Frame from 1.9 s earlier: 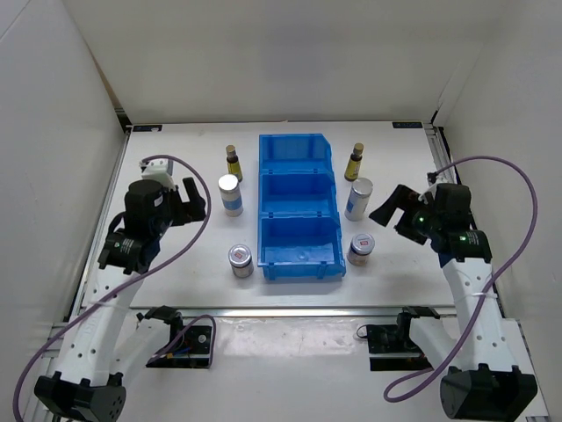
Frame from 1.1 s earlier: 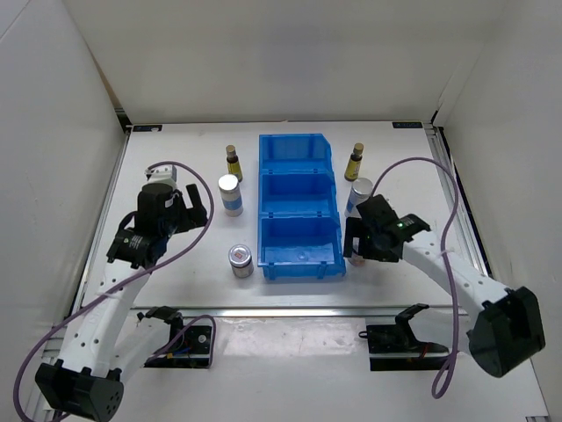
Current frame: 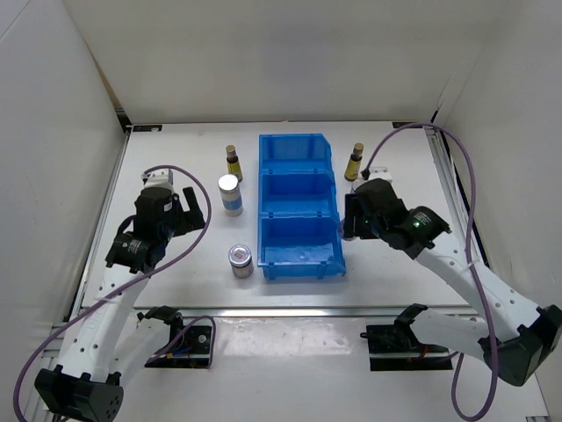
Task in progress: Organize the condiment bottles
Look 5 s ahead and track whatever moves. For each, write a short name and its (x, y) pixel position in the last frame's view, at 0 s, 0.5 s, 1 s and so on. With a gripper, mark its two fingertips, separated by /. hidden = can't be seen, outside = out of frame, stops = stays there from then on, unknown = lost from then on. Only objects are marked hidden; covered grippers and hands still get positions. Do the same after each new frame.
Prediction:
short jar with silver lid: (350, 227) (327, 243) (324, 245) (321, 245) (321, 245) (321, 245) (322, 244) (322, 240) (321, 240) stops
short jar with silver lid: (241, 261) (241, 261) (241, 261) (241, 261) (240, 261) (244, 243) (272, 211) (284, 227) (284, 233) stops
robot's left gripper: (169, 219)/(200, 213) (180, 223)/(210, 217) (190, 227)/(219, 223) (217, 248)/(244, 244) (228, 261)/(252, 260) (226, 237)/(250, 238) (265, 213)/(288, 217) (276, 225)/(296, 232) (276, 234)/(296, 242) (274, 219)/(301, 228) (190, 174)/(225, 178)
robot's right gripper: (346, 226)/(368, 225) (319, 243)/(339, 238) (309, 243)/(338, 235) (321, 225)/(352, 219) (322, 229)/(354, 223) (327, 232)/(359, 227) (341, 228)/(374, 227) (347, 229)/(381, 229) (349, 231)/(383, 231) (353, 229)/(387, 230) (354, 192)/(386, 193)

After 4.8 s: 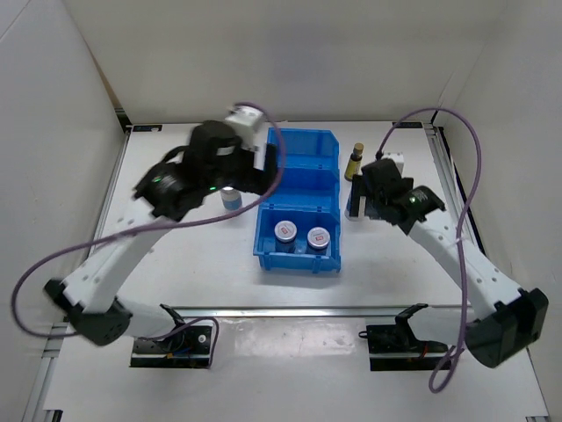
white shaker with blue label: (358, 199) (358, 199) (358, 192) (334, 168) (324, 187) stops
white shaker with blue label: (231, 195) (231, 195) (231, 195) (231, 195) (231, 195) (231, 195) (231, 195) (236, 188) (267, 150) (276, 177) (280, 184)
robot's left gripper: (248, 167)/(279, 178) (177, 225)/(210, 228) (179, 221)/(212, 222) (180, 221)/(212, 222) (180, 221)/(213, 223) (186, 212)/(219, 214) (215, 183)/(243, 182) (221, 185)/(241, 183) (254, 137)/(276, 139) (269, 176)/(288, 180) (264, 173)/(291, 178)
robot's right gripper: (358, 208)/(392, 210) (346, 193)/(376, 193) (351, 189)/(371, 189) (327, 166)/(347, 164) (315, 183)/(333, 180) (321, 179)/(351, 176) (332, 188)/(364, 185) (338, 195)/(370, 191) (344, 200)/(378, 197) (350, 204)/(384, 201) (352, 203)/(387, 202)

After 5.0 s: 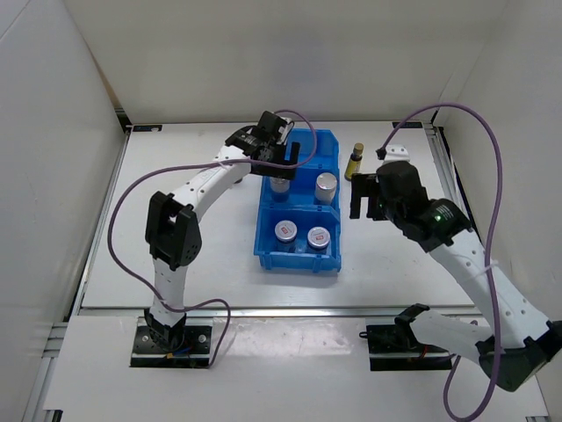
small yellow-label bottle: (354, 162) (354, 162) (354, 162) (353, 162) (352, 162) (352, 162) (353, 162) (345, 152) (323, 140) (321, 150) (321, 152)
robot's left gripper: (264, 173)/(291, 178) (191, 196)/(223, 197) (194, 207)/(225, 210) (196, 209)/(227, 213) (195, 212)/(225, 216) (196, 213)/(226, 218) (195, 215)/(225, 220) (195, 215)/(224, 220) (194, 213)/(224, 218) (192, 212)/(222, 217) (180, 200)/(211, 199)
robot's right gripper: (352, 203)/(387, 202) (356, 145)/(385, 147) (347, 155)/(369, 156) (359, 154)/(359, 154) (353, 150)/(371, 150) (349, 142)/(368, 142) (352, 148)/(361, 148) (342, 134)/(351, 133) (320, 126)/(329, 125) (318, 144)/(326, 143) (322, 137)/(352, 134)

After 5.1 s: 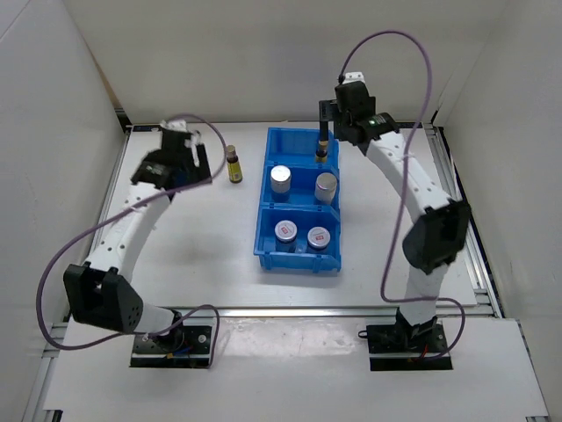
small yellow-label bottle: (234, 164) (234, 164) (234, 164) (234, 164) (238, 155) (261, 112) (276, 133) (279, 148) (278, 154) stops
robot's left gripper: (173, 182)/(204, 178) (217, 156)/(242, 154) (227, 156)/(248, 157) (228, 152)/(242, 153) (230, 149)/(239, 149) (248, 102)/(260, 103) (270, 124)/(280, 126) (275, 137)/(284, 139) (271, 143)/(292, 147) (246, 123)/(277, 127) (185, 199)/(218, 203)
robot's right gripper: (327, 133)/(358, 130) (318, 177)/(350, 171) (332, 196)/(365, 190) (336, 207)/(369, 200) (337, 214)/(369, 207) (340, 218)/(373, 210) (348, 224)/(380, 217) (348, 230)/(380, 222) (347, 230)/(380, 223) (356, 226)/(390, 224) (376, 216)/(413, 218)

